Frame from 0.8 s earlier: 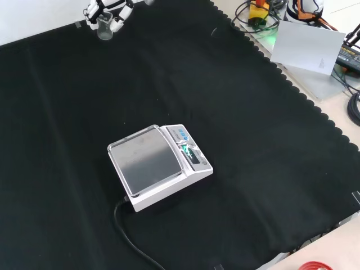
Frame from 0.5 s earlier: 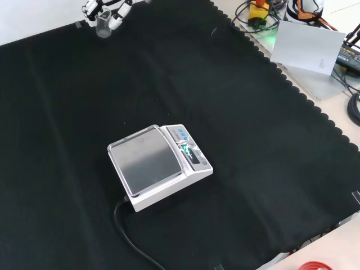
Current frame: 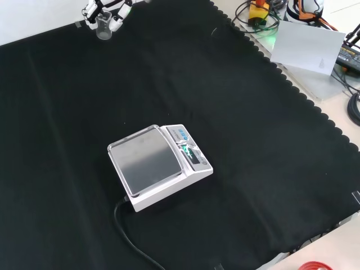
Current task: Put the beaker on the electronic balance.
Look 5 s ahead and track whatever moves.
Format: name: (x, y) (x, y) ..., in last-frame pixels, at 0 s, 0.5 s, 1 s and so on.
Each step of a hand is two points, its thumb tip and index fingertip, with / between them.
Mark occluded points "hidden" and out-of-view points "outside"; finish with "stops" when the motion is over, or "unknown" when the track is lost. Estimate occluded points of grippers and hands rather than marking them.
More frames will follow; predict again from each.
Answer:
clear glass beaker: (103, 25) (105, 28) (104, 41) (105, 51) (108, 60) (113, 72) (120, 88) (135, 111) (149, 129) (153, 141) (148, 143)
white five-fingered robot hand: (112, 29)/(96, 27) (114, 32)/(97, 31) (114, 44)/(97, 46) (115, 54)/(98, 58) (119, 61)/(102, 66) (123, 72)/(107, 79) (132, 87)/(116, 96) (147, 108)/(133, 120) (161, 125)/(147, 139) (165, 136)/(151, 150) (160, 139)/(146, 153)

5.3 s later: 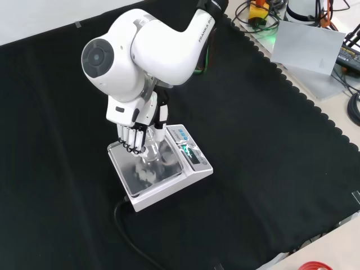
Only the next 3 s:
white five-fingered robot hand: (159, 140)/(145, 154) (157, 143)/(143, 157) (157, 146)/(142, 160) (159, 145)/(141, 162) (164, 142)/(136, 168) (168, 132)/(130, 158) (167, 114)/(126, 133)

